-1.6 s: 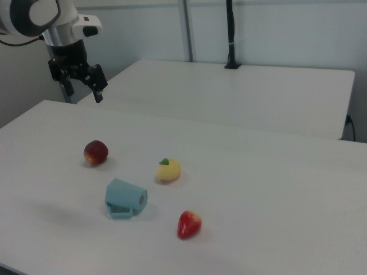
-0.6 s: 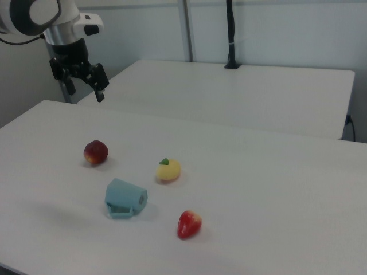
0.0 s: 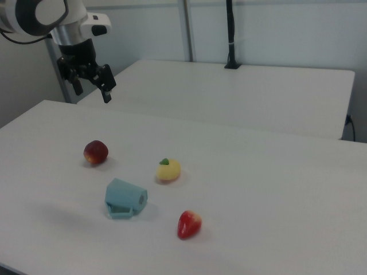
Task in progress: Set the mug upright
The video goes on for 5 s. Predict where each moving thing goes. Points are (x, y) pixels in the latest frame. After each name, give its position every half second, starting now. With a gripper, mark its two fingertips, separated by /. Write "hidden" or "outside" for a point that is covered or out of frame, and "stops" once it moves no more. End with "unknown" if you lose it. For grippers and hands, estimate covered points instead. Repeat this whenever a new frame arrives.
gripper: (108, 101)/(82, 94) (105, 101)/(79, 94) (105, 101)/(79, 94) (104, 101)/(78, 94) (106, 103)/(78, 98) (106, 104)/(78, 100) (106, 113)/(79, 113) (101, 128)/(75, 132) (101, 148)/(79, 154) (105, 161)/(86, 169) (119, 176)/(104, 186)

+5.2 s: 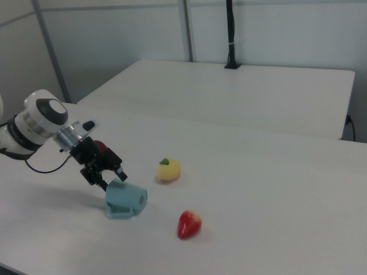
light blue mug: (126, 198) (123, 197) (120, 196) (119, 188) (118, 175) (118, 161) (124, 162) (128, 169) (126, 172) stops
gripper: (125, 179)/(110, 190) (137, 190)/(126, 199) (134, 190)/(133, 191) (126, 184)/(124, 185) (110, 161)/(108, 160) (125, 159)/(123, 158) (141, 166)/(138, 165) (140, 173)/(137, 172) (140, 174)/(130, 172) (146, 160)/(122, 155) (123, 118)/(96, 111)

